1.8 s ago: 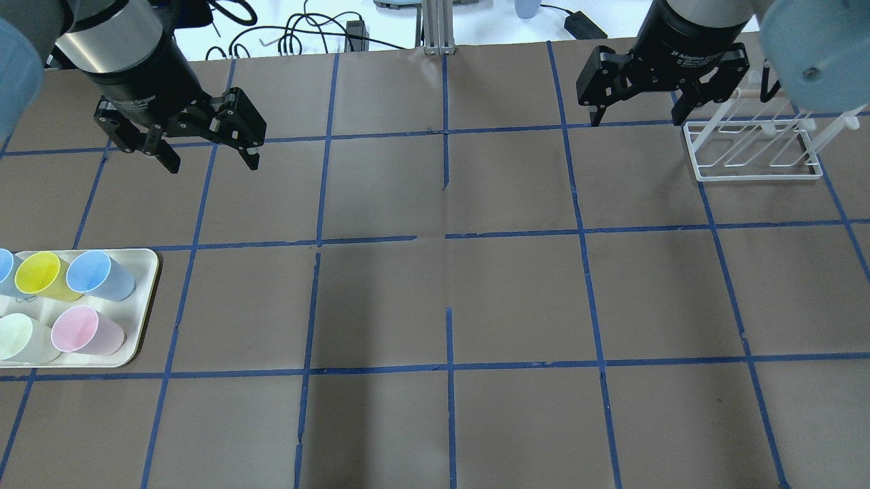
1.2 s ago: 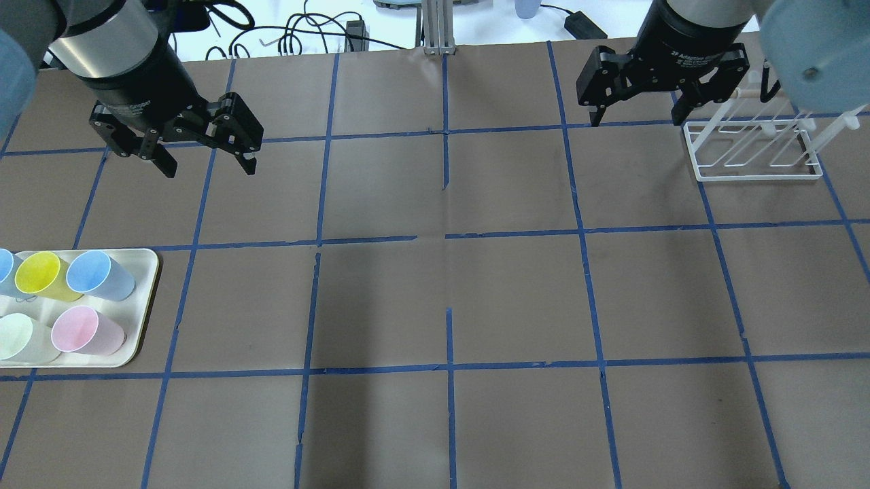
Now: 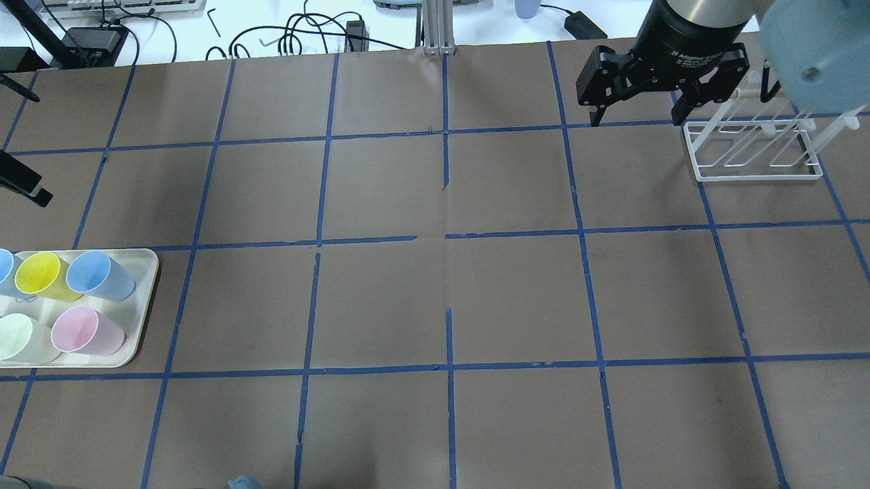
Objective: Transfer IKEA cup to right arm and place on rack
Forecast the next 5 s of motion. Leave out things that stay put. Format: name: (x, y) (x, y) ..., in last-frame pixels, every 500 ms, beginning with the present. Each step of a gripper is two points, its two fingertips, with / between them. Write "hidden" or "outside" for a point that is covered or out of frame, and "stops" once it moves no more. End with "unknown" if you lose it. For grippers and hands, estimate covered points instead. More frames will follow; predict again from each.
yellow plastic cup: (48, 276) (48, 276) (48, 276) (48, 276) (48, 275) (49, 275) (49, 273) (39, 260) (37, 229) (91, 187) (201, 142)
robot's left gripper: outside/(44, 198) outside/(21, 228) (8, 228)/(40, 250) (6, 243)/(37, 265) (15, 248)/(45, 267) (25, 253)/(46, 266) (39, 261)/(40, 262) (21, 250)/(22, 251) (3, 214)/(4, 215) (57, 188)/(57, 188) (181, 132)/(180, 131)

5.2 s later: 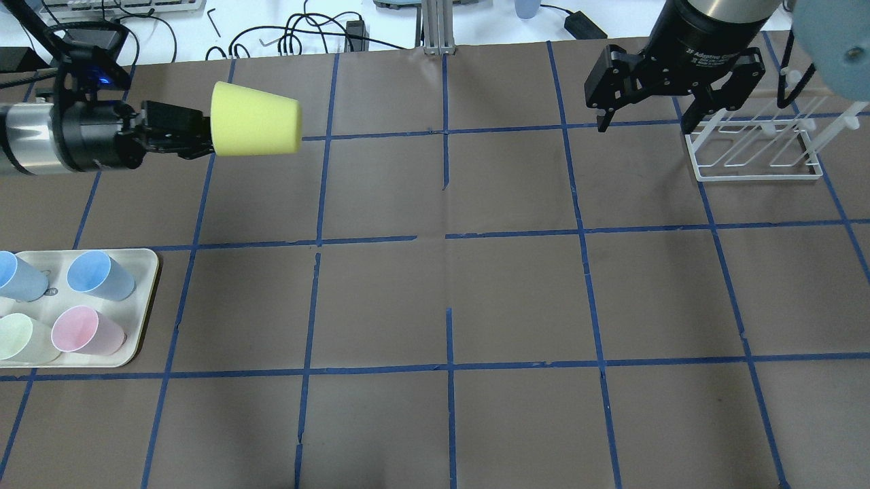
yellow plastic cup: (256, 120) (375, 97) (453, 69) (495, 53) (521, 58) (537, 81) (554, 97) (561, 100) stops
robot's left gripper: (254, 129)/(254, 128) (372, 116)/(372, 116) (444, 76)/(444, 76) (486, 61)/(486, 61) (506, 74)/(506, 73) (520, 101)/(520, 100) (537, 116)/(537, 115) stops
robot's right gripper: (604, 125)/(682, 128) (624, 110)/(698, 131) (673, 80)/(728, 134) (708, 48)/(734, 132) (698, 1)/(707, 104) (663, 6)/(677, 111) (623, 17)/(643, 115) (609, 27)/(630, 122) (598, 33)/(621, 128) (574, 45)/(600, 139) (571, 48)/(594, 133)

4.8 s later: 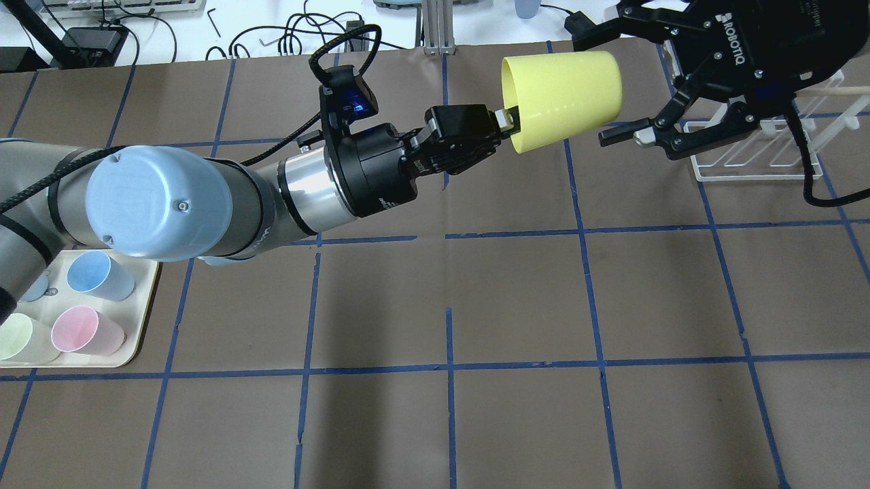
yellow plastic cup: (561, 99) (561, 97) (562, 95) (572, 94) (637, 122) (705, 152) (775, 166) (815, 132) (813, 122) (801, 118) (790, 115)
robot's left gripper: (540, 116)/(540, 115) (540, 115)/(540, 114) (534, 125)/(538, 104) (518, 128)/(521, 92) (457, 131)/(454, 94) (388, 144)/(382, 106) (323, 172)/(334, 138) (239, 201)/(284, 196) (177, 178)/(239, 190) (182, 178)/(250, 181) (180, 164)/(247, 162)
robot's right gripper: (572, 46)/(597, 137) (568, 56)/(585, 123) (568, 55)/(585, 121) (577, 53)/(596, 120) (618, 86)/(648, 143) (688, 118)/(735, 161) (758, 142)/(820, 165) (801, 115)/(866, 123) (785, 86)/(842, 89) (778, 102)/(826, 101) (780, 105)/(824, 103)

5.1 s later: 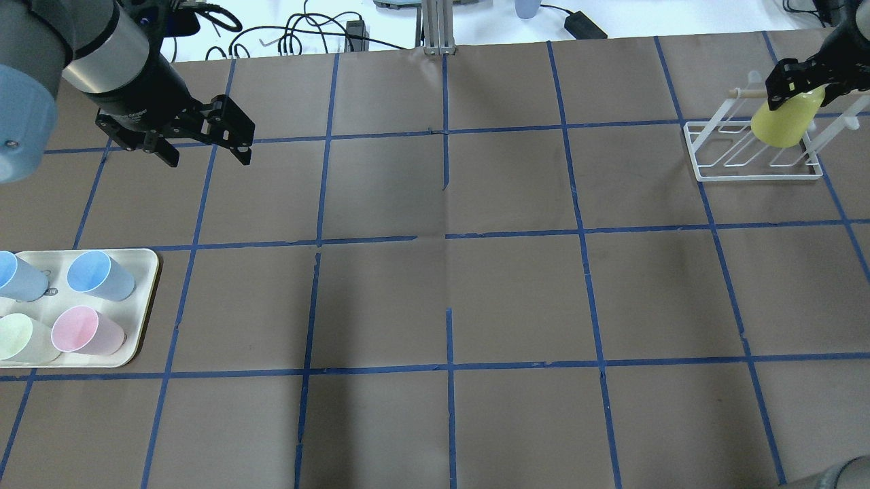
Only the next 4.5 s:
yellow plastic cup: (787, 114) (771, 124) (760, 135) (757, 139) stops
robot's right gripper: (778, 104)/(822, 102) (763, 113)/(804, 110) (755, 121)/(795, 119) (756, 114)/(814, 111) (792, 108)/(861, 104) (820, 131)/outside (799, 129)/outside (676, 101)/(754, 99) (593, 133)/(668, 127) (597, 152)/(672, 146)

